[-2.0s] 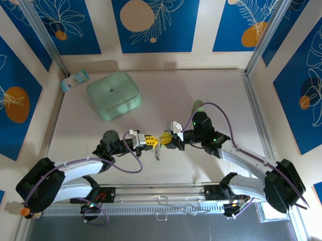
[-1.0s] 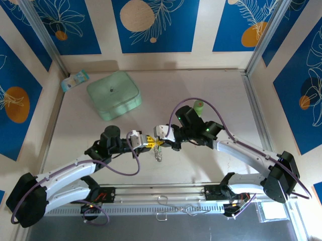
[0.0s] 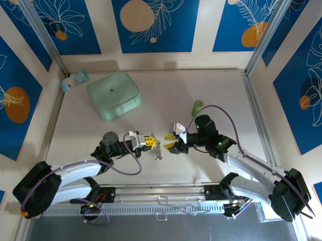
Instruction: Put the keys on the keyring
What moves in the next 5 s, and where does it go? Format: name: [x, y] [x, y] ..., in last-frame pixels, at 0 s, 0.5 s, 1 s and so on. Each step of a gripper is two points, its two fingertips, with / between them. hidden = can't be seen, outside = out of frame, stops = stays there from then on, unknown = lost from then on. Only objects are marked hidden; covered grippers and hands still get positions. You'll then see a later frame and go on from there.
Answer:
robot's right gripper: [164, 146]/[165, 139] [161, 144]/[162, 138] [158, 142]/[158, 141] [157, 142]/[157, 141] [159, 144]/[159, 138] [161, 145]/[161, 141] [161, 143]/[161, 143] [162, 146]/[162, 141] [161, 146]/[161, 140] [158, 143]/[158, 143] [159, 146]/[159, 145]

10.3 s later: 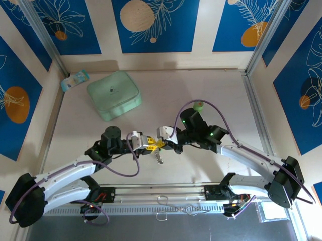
robot's right gripper: [158, 145]/[158, 144] [162, 146]/[162, 140] [161, 147]/[161, 143] [161, 147]/[161, 147] [160, 148]/[161, 144] [160, 148]/[160, 144] [160, 146]/[160, 146] [158, 145]/[158, 145] [163, 146]/[163, 139] [164, 147]/[164, 140] [161, 147]/[161, 141]

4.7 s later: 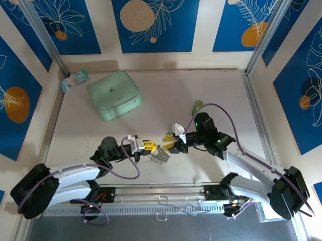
key with green tag: hidden [159, 149] [159, 147] [158, 148] hidden [158, 146] [158, 146] [158, 145] [158, 145] [160, 142] [161, 141]
robot's right gripper: [163, 147]/[164, 140] [160, 148]/[160, 143] [158, 146]/[158, 145] [158, 145]/[158, 145] [159, 148]/[158, 142] [161, 147]/[161, 143] [160, 146]/[160, 145] [161, 151]/[161, 144] [158, 149]/[158, 142] [160, 144]/[160, 143] [161, 143]/[161, 142]

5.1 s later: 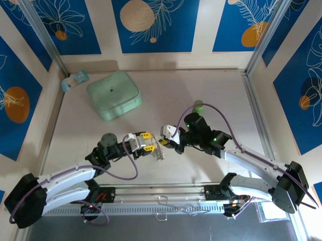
metal keyring plate with small rings: [156, 148] [146, 144] [128, 141] [137, 142] [144, 142] stops
key with green tag: [161, 141] [145, 137] [139, 134] hidden hidden [164, 137] [164, 137] [164, 137] [164, 137] hidden hidden
robot's left gripper: [152, 137]/[155, 145] [112, 116]/[125, 121] [99, 118]/[112, 119] [106, 120]/[119, 121] [114, 122]/[127, 124] [124, 123]/[136, 126] [139, 127]/[148, 129] [136, 133]/[145, 134] [133, 135]/[142, 136] stops
robot's right gripper: [162, 142]/[162, 141] [147, 137]/[147, 137] [139, 135]/[139, 134] [160, 140]/[160, 140] [169, 139]/[169, 133] [171, 135]/[175, 132] [169, 147]/[173, 147] [163, 147]/[166, 147] [162, 146]/[164, 146] [160, 146]/[163, 146] [162, 144]/[162, 144]

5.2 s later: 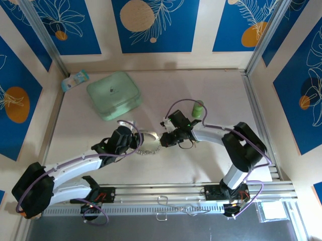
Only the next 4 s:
metal keyring plate with small rings: [144, 142] [148, 144] [152, 147] [156, 149] stops
robot's left gripper: [133, 134]/[141, 135] [135, 127]/[141, 131] [147, 135]/[150, 139] [154, 142]/[154, 144] [154, 144]/[154, 144] stops
robot's right gripper: [162, 144]/[162, 144] [158, 136]/[159, 136] [156, 137]/[156, 136] [154, 142]/[154, 141] [157, 145]/[156, 138] [160, 145]/[160, 140] [155, 146]/[155, 141] stops

